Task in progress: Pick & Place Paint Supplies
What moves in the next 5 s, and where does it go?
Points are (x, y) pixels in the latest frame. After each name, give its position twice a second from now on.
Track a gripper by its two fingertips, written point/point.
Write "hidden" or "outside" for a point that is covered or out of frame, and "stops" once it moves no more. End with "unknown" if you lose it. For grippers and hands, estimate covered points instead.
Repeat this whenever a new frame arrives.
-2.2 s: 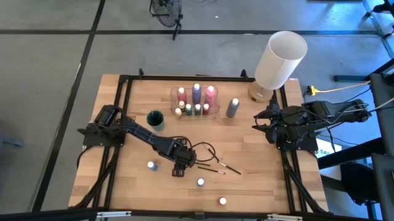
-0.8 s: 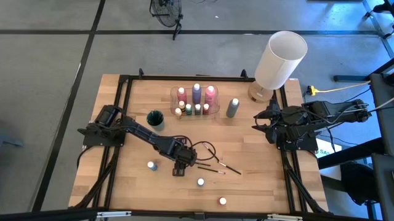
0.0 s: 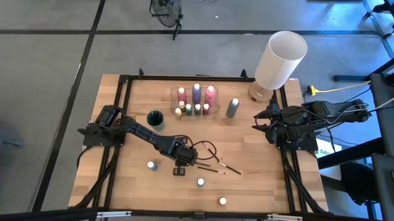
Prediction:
thin black paintbrush: (197, 163) (198, 160) (198, 160) (197, 160) (195, 158) (193, 157) (193, 157) (193, 149) (194, 138) (194, 127) (189, 116)
robot's left gripper: (183, 159)/(183, 162) (183, 161)/(183, 161) (183, 161)/(183, 161) (183, 160)/(183, 160) (183, 160)/(183, 160) (182, 157)/(182, 157) (181, 156)/(181, 156) (181, 149)/(181, 149) (175, 140)/(175, 140) (179, 127)/(179, 127) (177, 110)/(177, 110)

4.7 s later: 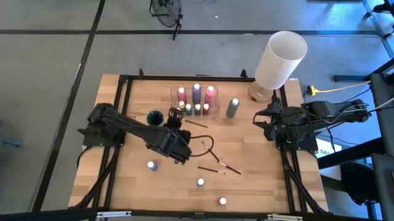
thin black paintbrush: (194, 123) (185, 111) (176, 99) (163, 87) (144, 75) (137, 73) (134, 73) (137, 79) (149, 95) (160, 110) (158, 112)
robot's left gripper: (179, 119)/(179, 119) (175, 105)/(175, 105) (164, 94)/(164, 94) (153, 81)/(153, 81) (132, 69)/(132, 69) (105, 68)/(105, 68) (99, 66)/(99, 66) (122, 66)/(122, 66) (138, 78)/(138, 78) (150, 98)/(150, 98) (143, 97)/(143, 97)
robot's right gripper: (253, 123)/(256, 114) (252, 123)/(255, 114) (247, 120)/(250, 110) (246, 120)/(249, 110) (242, 120)/(245, 111) (238, 120)/(241, 111) (238, 118)/(242, 109) (238, 119)/(242, 109) (239, 119)/(242, 109) (238, 120)/(241, 110) (232, 122)/(236, 113)

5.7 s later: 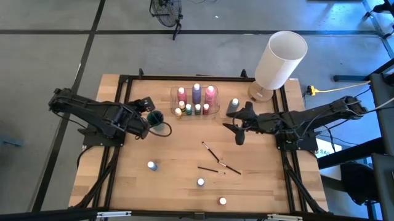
robot's left gripper: (144, 101)/(144, 101) (142, 97)/(142, 97) (141, 98)/(141, 98) (145, 102)/(145, 102) (146, 104)/(145, 104) (151, 104)/(150, 105) (154, 104)/(153, 105) (153, 103)/(153, 104) (158, 102)/(158, 103) (159, 93)/(159, 95) (153, 83)/(154, 87)
robot's right gripper: (223, 124)/(226, 115) (222, 125)/(226, 116) (222, 126)/(226, 117) (223, 126)/(226, 117) (223, 126)/(226, 117) (223, 126)/(226, 117) (223, 127)/(226, 118) (223, 128)/(226, 118) (223, 133)/(225, 124) stops

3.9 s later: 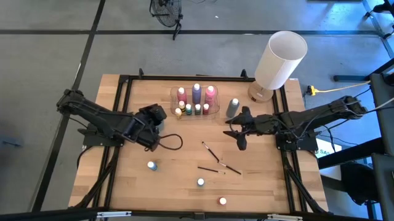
robot's left gripper: (157, 104)/(157, 104) (159, 96)/(159, 97) (154, 83)/(155, 87) (154, 77)/(156, 87) (156, 81)/(158, 96) (158, 81)/(161, 96) (161, 79)/(161, 94) (148, 77)/(151, 92) (145, 90)/(145, 106) (136, 91)/(138, 108) (136, 94)/(137, 110)
robot's right gripper: (223, 132)/(225, 123) (222, 136)/(224, 126) (221, 135)/(222, 125) (221, 139)/(222, 129) (221, 137)/(223, 126) (235, 118)/(240, 111) (242, 109)/(248, 104) (232, 103)/(239, 99) (232, 101)/(239, 97) (231, 100)/(238, 96) (228, 100)/(236, 95)

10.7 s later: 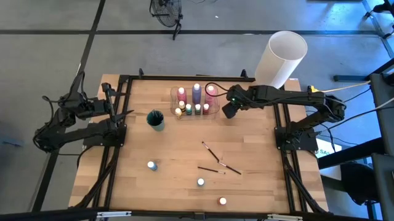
robot's left gripper: (132, 94)/(135, 110) (132, 94)/(135, 110) (132, 94)/(134, 110) (126, 94)/(129, 110) (125, 94)/(129, 110) (125, 94)/(129, 109) stops

